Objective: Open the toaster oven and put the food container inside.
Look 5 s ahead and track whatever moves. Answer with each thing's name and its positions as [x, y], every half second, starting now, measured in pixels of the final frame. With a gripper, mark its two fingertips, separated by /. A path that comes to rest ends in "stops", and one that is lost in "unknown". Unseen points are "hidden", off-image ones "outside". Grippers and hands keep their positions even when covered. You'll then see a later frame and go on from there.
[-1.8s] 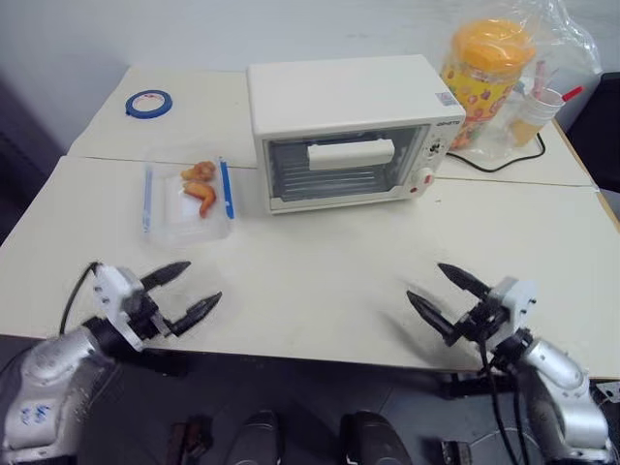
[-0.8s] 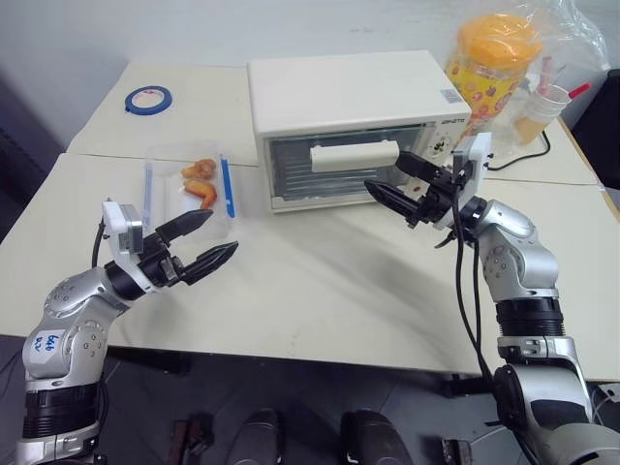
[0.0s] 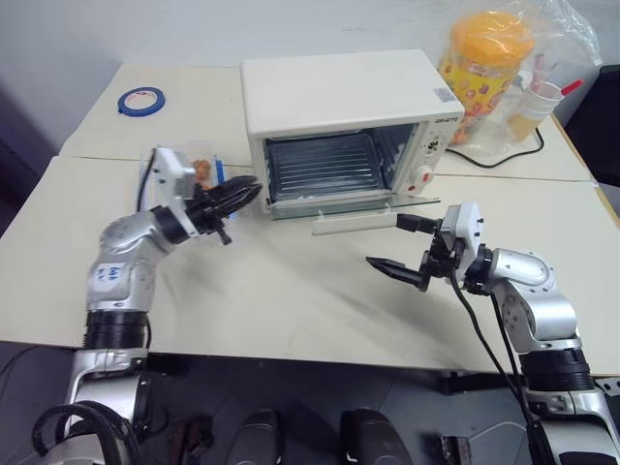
glass toaster oven door with white handle: [349, 206] [351, 223] [351, 239] [345, 239] [349, 239] [353, 239] stops
clear food container with blue clips: [184, 193] [189, 193] [193, 193] [183, 194] [190, 193] [196, 193] [202, 190] [207, 189] [212, 183] [187, 162] [169, 179]
left gripper: [257, 178]/[263, 185] [299, 221]/[301, 223] [279, 246]/[289, 256] [181, 258]/[209, 273] [178, 238]/[196, 259] [175, 219]/[184, 244] [195, 209]/[194, 232] [194, 210]/[191, 224] [182, 216]/[180, 222] [148, 202]/[146, 208] [121, 196]/[120, 202]
right gripper: [387, 219]/[365, 258] [423, 250]/[398, 286] [459, 264]/[429, 301] [417, 234]/[390, 281] [402, 239]/[380, 289] [387, 244]/[370, 296] [390, 248]/[370, 300] [392, 248]/[370, 299] [393, 248]/[370, 298] [394, 250]/[371, 299] [402, 252]/[379, 301]

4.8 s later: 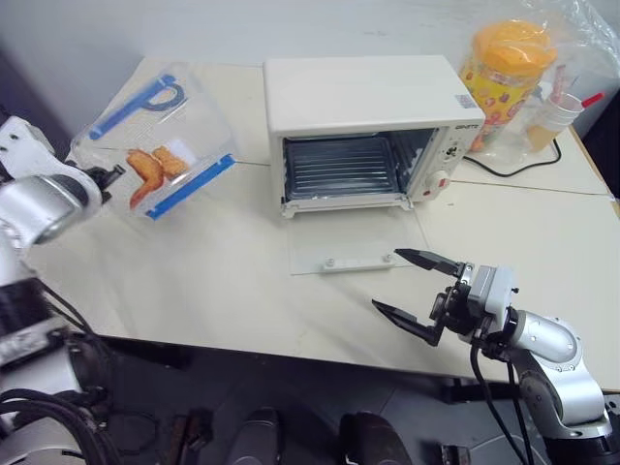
clear food container with blue clips: [156, 141] [196, 220] [273, 233] [361, 219] [352, 224] [342, 229] [339, 216] [340, 193] [341, 169] [338, 155] [337, 153]
left gripper: [108, 178]/[107, 185] [148, 217]/[147, 221] [226, 224]/[225, 228] [301, 200]/[299, 205] [295, 184]/[293, 189] [289, 167]/[287, 174] [278, 184]/[277, 188] [297, 193]/[298, 197] [317, 203]/[318, 206] [300, 199]/[302, 203] [269, 217]/[271, 221]
right gripper: [393, 251]/[371, 300] [417, 256]/[392, 303] [442, 265]/[413, 310] [453, 270]/[418, 312] [456, 273]/[423, 312] [459, 276]/[429, 312] [426, 270]/[411, 294] [405, 233]/[396, 247] [385, 196]/[381, 201] [393, 197]/[390, 200] [412, 222]/[410, 225]

